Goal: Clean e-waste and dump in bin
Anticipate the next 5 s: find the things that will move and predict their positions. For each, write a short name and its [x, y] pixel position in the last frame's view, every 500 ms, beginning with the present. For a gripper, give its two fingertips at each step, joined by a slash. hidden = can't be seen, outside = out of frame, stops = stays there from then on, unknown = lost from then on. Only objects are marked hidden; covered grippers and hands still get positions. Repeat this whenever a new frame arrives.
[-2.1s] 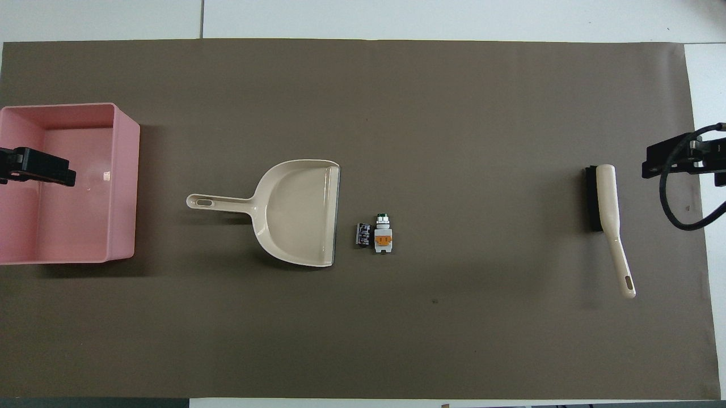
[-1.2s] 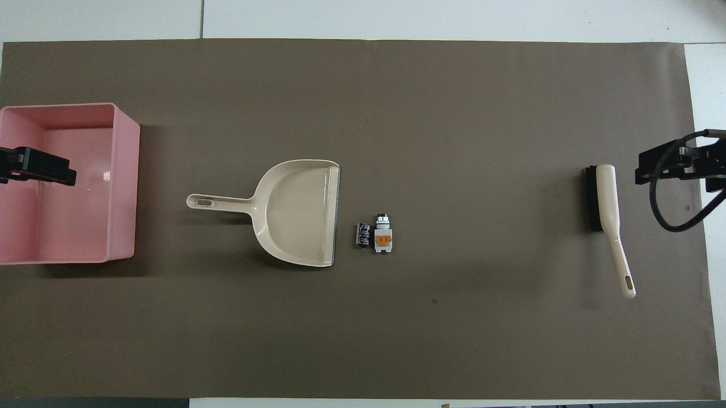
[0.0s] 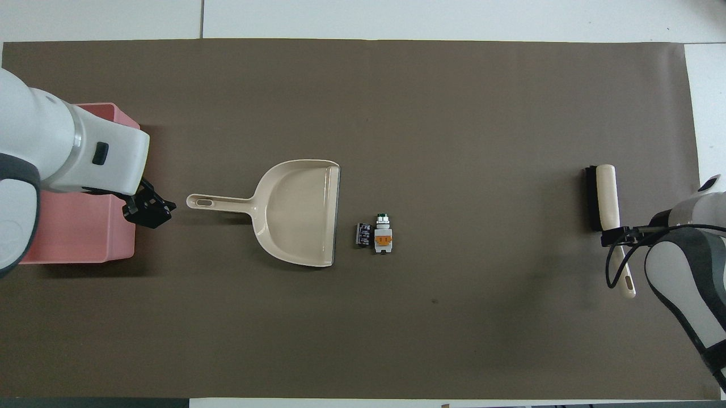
beige dustpan: [284, 212] [284, 212] [284, 212] [284, 212] [284, 212] [284, 212] [283, 216] [284, 222] [289, 229] stops
beige hand brush with black bristles: [608, 221] [608, 221] [608, 221] [608, 221] [601, 212] [570, 215] [512, 239] [453, 265] [425, 265] [396, 258] [347, 271]
black capacitor: [363, 235] [363, 235] [363, 235] [363, 235] [363, 235] [363, 235] [363, 235] [363, 235] [363, 235] [353, 233] [317, 231]
white push-button switch with orange and green parts: [383, 235] [383, 235] [383, 235] [383, 235] [383, 235] [383, 235] [383, 235] [383, 235] [383, 235] [371, 237] [328, 247]
robot's left gripper: [165, 205]/[135, 157] [198, 221]/[191, 172] [230, 219]/[227, 177] [241, 228]/[239, 187] [241, 233]/[240, 194] [242, 225]/[242, 204] [239, 219]/[239, 205] [242, 223]/[243, 209] [249, 235]/[250, 220] stops
robot's right gripper: [650, 239]/[608, 239] [645, 256]/[605, 257] [634, 257]/[607, 257] [624, 257]/[612, 257] [625, 250]/[615, 250] [587, 251]/[575, 251] [533, 271]/[521, 271] [471, 301]/[459, 302] [444, 299]/[433, 300] [420, 288]/[409, 289] [359, 309]/[348, 310]

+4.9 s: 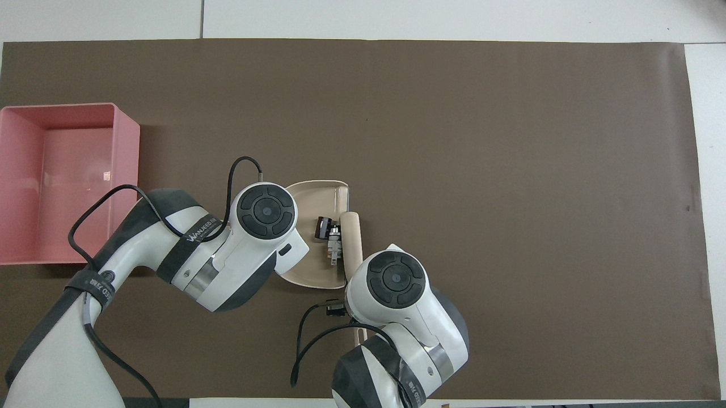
beige dustpan: [293, 232] [294, 232] [305, 232] [312, 228] [313, 226] [278, 204] [201, 168] [74, 149] [17, 147] [0, 149] [0, 144]
beige hand brush with black bristles: [354, 270] [327, 273] [335, 277] [343, 284] [426, 261] [553, 216] [605, 206] [613, 215] [614, 221] stops
black capacitor: [323, 228] [302, 241] [299, 224] [299, 220] [301, 215] [270, 201] [201, 168] [82, 149] hidden hidden hidden
white push-button switch with orange and green parts: [335, 245] [311, 254] [316, 256] [323, 253] [324, 249] [281, 231] [203, 204] [83, 188] [20, 186] hidden [25, 175]
robot's left gripper: [252, 237]/[253, 222] [252, 235]/[253, 221] [263, 235]/[265, 221] [269, 233]/[270, 219] [270, 229]/[271, 215] [240, 215]/[242, 201] [165, 188]/[166, 173] [37, 173]/[38, 156] outside outside outside
robot's right gripper: [373, 304]/[362, 305] [345, 311]/[334, 311] [354, 313]/[343, 314] [363, 320]/[351, 320] [437, 302]/[423, 302] [571, 251]/[558, 251] [627, 242]/[615, 242] [631, 251]/[619, 251] [632, 257]/[621, 257] [634, 257]/[616, 258] [674, 219]/[628, 222]

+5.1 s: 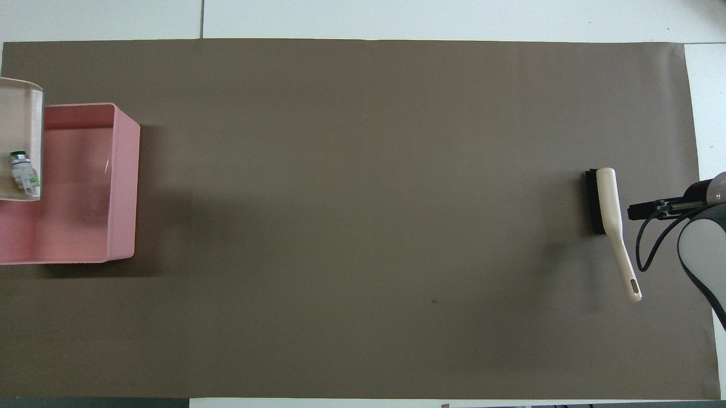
beige dustpan: [0, 143] hidden hidden hidden [6, 148] [68, 148] [182, 169] [268, 200] [286, 207] stops
white push-button switch with orange and green parts: [25, 175] [109, 194] [109, 194] [109, 194] [109, 194] hidden hidden [109, 194] stops
robot's left gripper: outside outside outside outside outside outside [136, 170]/[138, 155] [238, 206]/[239, 192] [245, 212]/[245, 198] [246, 213]/[246, 199] [243, 224]/[240, 188]
robot's right gripper: [681, 209]/[634, 212] [716, 187]/[655, 182] outside/[663, 164] [721, 179]/[657, 172] [710, 178]/[645, 174] [715, 180]/[650, 174] outside/[660, 168] [725, 174]/[658, 169] [724, 174]/[658, 169] [716, 174]/[650, 170] [720, 181]/[654, 177]

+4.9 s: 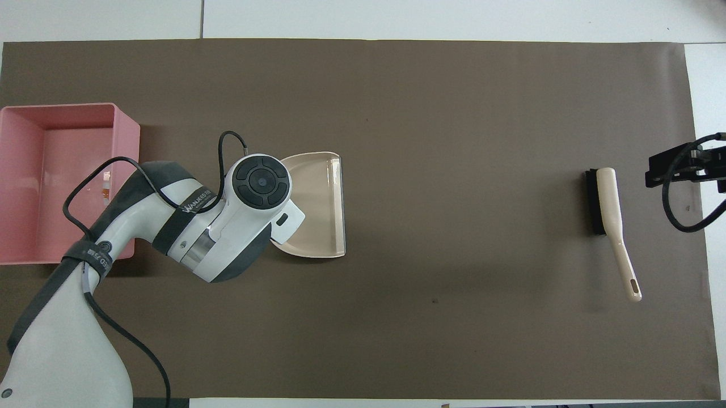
robot's left gripper: [245, 222]/[242, 191] [217, 230]/[205, 185] [134, 226]/[107, 187] [120, 189]/[62, 179] [91, 175]/[26, 178] [50, 193]/outside [52, 200]/outside [51, 196]/outside [51, 195]/outside [54, 188]/outside [64, 185]/outside

